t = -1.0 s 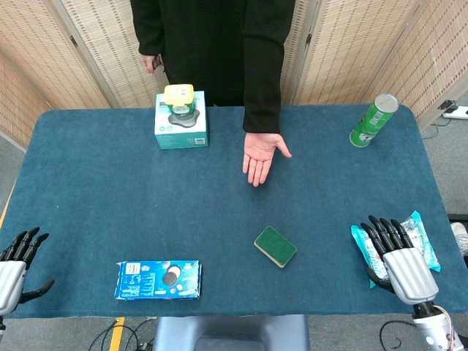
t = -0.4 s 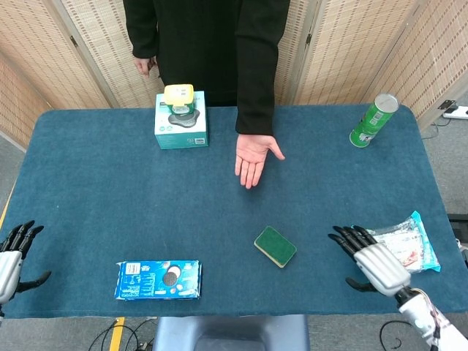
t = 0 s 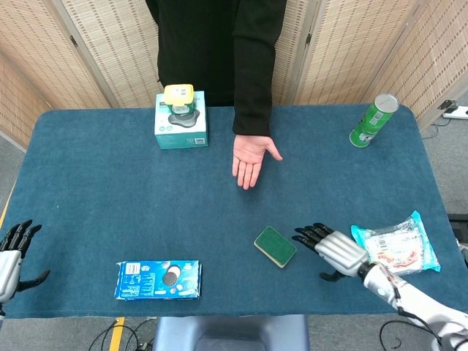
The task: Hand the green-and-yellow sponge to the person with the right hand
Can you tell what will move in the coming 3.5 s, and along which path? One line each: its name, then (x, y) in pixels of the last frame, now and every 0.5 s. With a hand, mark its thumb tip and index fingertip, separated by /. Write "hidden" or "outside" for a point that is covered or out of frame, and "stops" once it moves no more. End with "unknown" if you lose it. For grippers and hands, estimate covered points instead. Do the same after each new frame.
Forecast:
green-and-yellow sponge: (276, 246) (276, 246) (276, 246) (266, 237) (250, 205) (241, 176) stops
left robot hand: (49, 271)/(41, 225) (42, 269)/(31, 224) (39, 269)/(26, 224) stops
right robot hand: (320, 275)/(292, 237) (296, 264)/(266, 232) (286, 265)/(256, 235) (275, 252)/(251, 225) (259, 223)/(236, 192) (250, 195)/(226, 159) (262, 198)/(236, 156) (276, 205)/(249, 160)
human hand on the right: (282, 159)/(252, 186) (277, 160)/(247, 186) (278, 162)/(249, 188) (280, 163)/(250, 190) (278, 168)/(249, 195) (274, 173)/(245, 200) stops

